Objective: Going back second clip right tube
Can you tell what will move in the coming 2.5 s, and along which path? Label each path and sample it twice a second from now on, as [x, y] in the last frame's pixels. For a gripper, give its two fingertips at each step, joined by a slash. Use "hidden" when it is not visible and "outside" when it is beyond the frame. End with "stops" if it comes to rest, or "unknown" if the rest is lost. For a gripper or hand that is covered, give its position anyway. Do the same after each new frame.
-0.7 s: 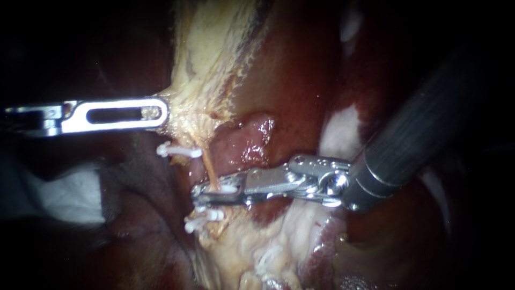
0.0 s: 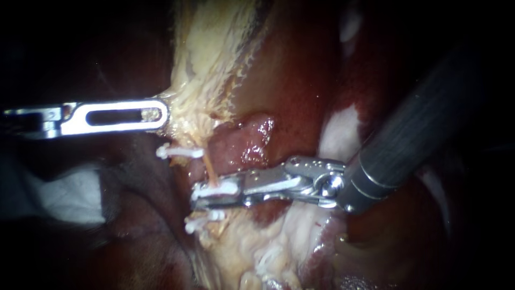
left gripper: [167, 114]/[165, 117] [168, 118]/[166, 121] [167, 119]/[164, 122] [166, 120]/[163, 123] [166, 120]/[163, 123] [176, 126]/[173, 123]
right gripper: [194, 187]/[194, 202] [202, 171]/[198, 211] [214, 167]/[210, 209] [240, 162]/[238, 206] [286, 155]/[291, 203] [311, 147]/[314, 197]

